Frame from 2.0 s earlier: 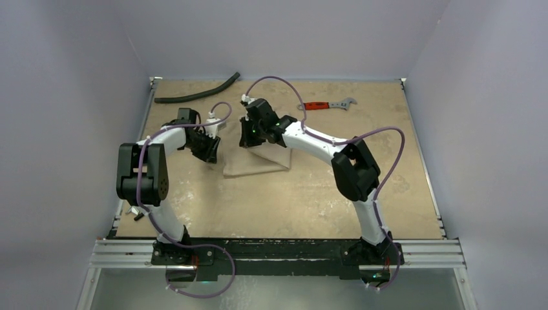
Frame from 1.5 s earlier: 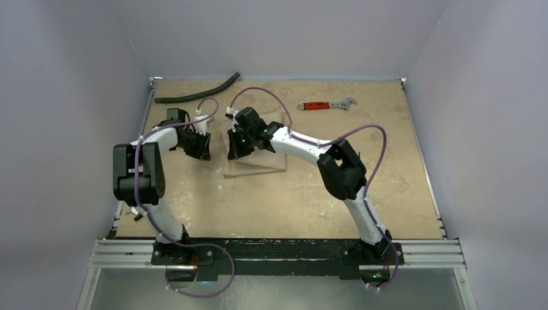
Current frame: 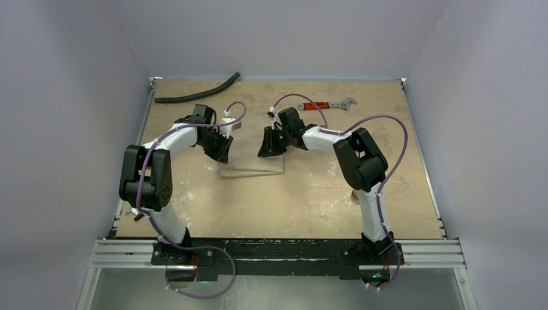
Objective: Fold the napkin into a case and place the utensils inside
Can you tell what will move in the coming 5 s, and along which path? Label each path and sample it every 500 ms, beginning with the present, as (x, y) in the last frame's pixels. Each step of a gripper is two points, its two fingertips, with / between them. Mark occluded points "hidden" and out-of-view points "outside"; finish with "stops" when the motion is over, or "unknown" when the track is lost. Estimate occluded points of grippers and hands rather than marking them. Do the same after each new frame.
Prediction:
beige cloth napkin: (252, 146) (252, 146) (252, 146) (259, 152) (259, 159) stops
left gripper: (223, 163)/(227, 163) (217, 167)/(221, 167) (215, 153)/(222, 152) (224, 171)/(229, 172) (216, 161)/(222, 161) (239, 122)/(248, 121) (250, 124)/(257, 122) (253, 126)/(259, 125) (254, 128)/(260, 127) stops
right gripper: (259, 156)/(266, 157) (258, 140)/(266, 142) (269, 124)/(274, 125) (283, 133)/(287, 136) (288, 139)/(297, 143) (280, 124)/(289, 129) (283, 135)/(291, 139) (283, 139)/(290, 143) (283, 144)/(289, 147) (283, 148)/(289, 151) (283, 149)/(288, 152)

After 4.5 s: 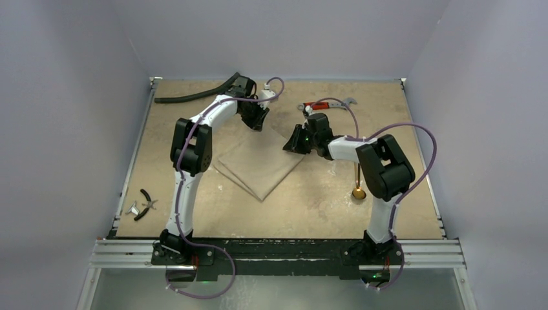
left gripper: (256, 130)/(261, 130) (257, 130)/(262, 130) (259, 130)/(262, 130) (254, 127)/(260, 126) (256, 144)/(263, 143) (252, 153)/(260, 151) (253, 170)/(263, 168) (250, 183)/(260, 181) (246, 182)/(257, 182) (233, 162)/(243, 161) (217, 158)/(226, 158)
right gripper: (283, 148)/(289, 152) (283, 149)/(288, 152) (283, 149)/(288, 152) (283, 149)/(288, 152) (283, 149)/(288, 152) (282, 142)/(294, 147) (291, 149)/(301, 154) (296, 150)/(304, 156) (295, 152)/(302, 157) (291, 155)/(299, 158) (268, 182)/(274, 185)

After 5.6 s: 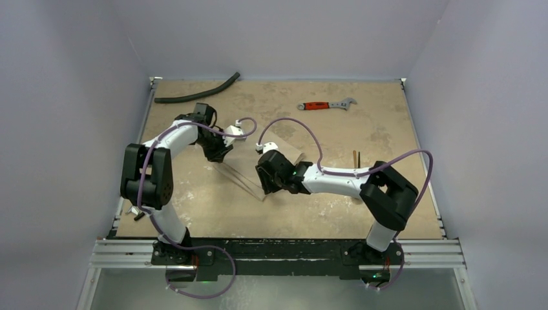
right gripper: (263, 190)/(267, 194) (263, 197)/(266, 199) (263, 199)/(266, 202) (262, 202)/(266, 204) (259, 204)/(262, 206) (258, 212)/(261, 213) (264, 196)/(269, 199) (278, 169)/(285, 175) (293, 164)/(297, 167) (297, 164)/(301, 167) (297, 157)/(306, 164)

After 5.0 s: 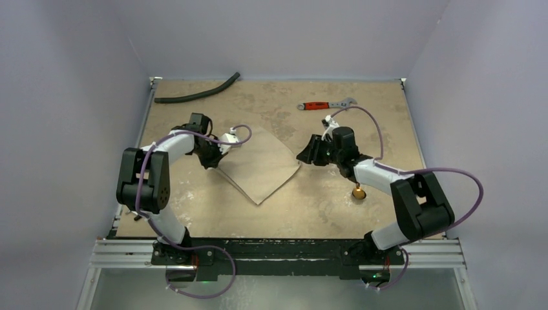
left gripper: (210, 168)/(216, 167) (209, 168)/(215, 167) (209, 168)/(215, 167) (208, 169)/(214, 168) (206, 168)/(213, 169) (201, 170)/(210, 170) (212, 173)/(227, 162) (218, 179)/(236, 164) (217, 179)/(233, 163) (216, 177)/(228, 161) (210, 181)/(220, 169)
right gripper: (297, 157)/(307, 164) (295, 162)/(302, 167) (293, 167)/(298, 170) (291, 166)/(297, 169) (290, 163)/(302, 168) (292, 167)/(309, 171) (291, 165)/(307, 167) (289, 156)/(302, 159) (285, 158)/(298, 166) (281, 163)/(294, 176) (278, 172)/(293, 185)

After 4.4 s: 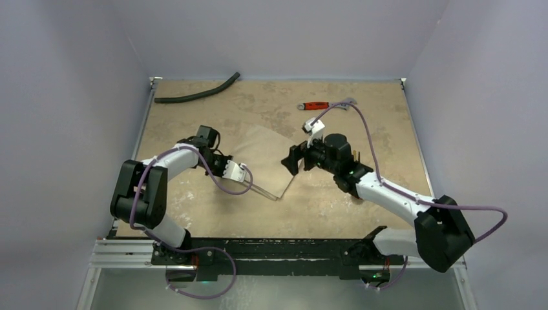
beige cloth napkin: (263, 163) (260, 164) (256, 165) (254, 165) (254, 165) (252, 165) (247, 165) (243, 165) (241, 164) (242, 166) (234, 193)
left gripper: (217, 176)/(230, 160) (210, 181)/(221, 168) (204, 185)/(213, 176) (200, 188)/(208, 181) (200, 187)/(207, 181) (195, 187)/(203, 181) (191, 187)/(199, 183) (188, 188)/(195, 184) (184, 189)/(191, 186) (181, 179)/(189, 176) (175, 189)/(185, 183)
right gripper: (282, 162)/(295, 175) (279, 170)/(293, 184) (276, 179)/(291, 192) (270, 194)/(288, 206) (261, 206)/(282, 215) (254, 203)/(276, 212) (246, 207)/(268, 215) (245, 206)/(261, 213) (247, 203)/(255, 207) (251, 200)/(256, 203) (255, 214)/(262, 218)

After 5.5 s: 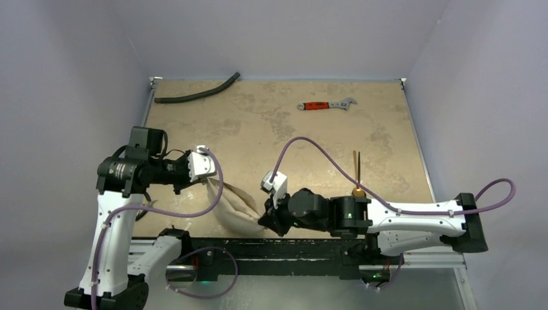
beige cloth napkin: (235, 211) (241, 191) (241, 166) (233, 154) (245, 195) (252, 176) stops
left gripper: (178, 194)/(188, 186) (202, 163)/(211, 160) (216, 137)/(223, 136) (198, 139)/(208, 133) (205, 162)/(214, 163) (223, 133)/(234, 139) (220, 130)/(230, 133) (229, 134)/(236, 136) (237, 122)/(245, 123) (244, 124)/(253, 124) (251, 132)/(259, 133)
right gripper: (259, 222)/(265, 225) (269, 173)/(274, 177) (269, 158)/(273, 161) (257, 172)/(263, 175) (267, 162)/(273, 165) (273, 145)/(285, 147) (281, 143)/(292, 150) (279, 153)/(287, 157) (278, 151)/(284, 154) stops

